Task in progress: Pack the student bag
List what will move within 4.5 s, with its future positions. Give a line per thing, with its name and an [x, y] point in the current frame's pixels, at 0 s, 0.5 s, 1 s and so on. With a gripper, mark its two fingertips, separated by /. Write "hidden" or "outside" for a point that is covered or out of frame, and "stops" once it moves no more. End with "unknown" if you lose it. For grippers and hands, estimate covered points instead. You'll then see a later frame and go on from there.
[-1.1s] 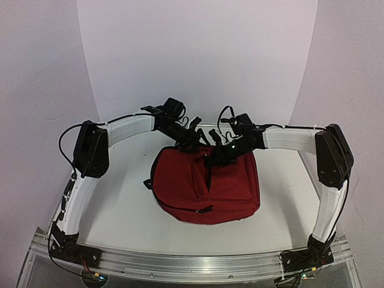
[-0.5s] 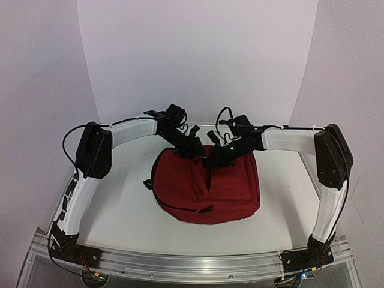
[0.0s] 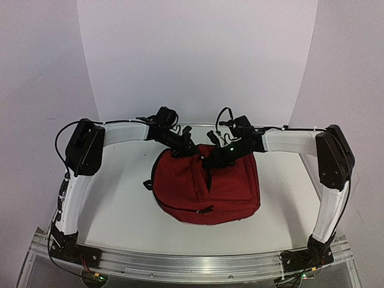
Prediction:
red backpack: [205, 185] [201, 178] [193, 170] [187, 169] [196, 174] [196, 174] [196, 175] [199, 166] stops
robot's left gripper: [198, 153]/[199, 153] [191, 147]/[191, 147] [172, 139]/[173, 138] [172, 141]/[172, 140] [164, 159]/[173, 154] [145, 158]/[158, 151] [159, 159]/[167, 153] [166, 151]/[166, 151] [162, 136]/[162, 136] [152, 153]/[164, 144]
robot's right gripper: [204, 166]/[204, 166] [206, 173]/[206, 173] [210, 178]/[210, 178] [217, 182]/[217, 182] [236, 161]/[244, 161] [240, 173]/[250, 175] [233, 171]/[240, 176] [234, 163]/[234, 163] [233, 138]/[233, 138] [228, 149]/[238, 153]

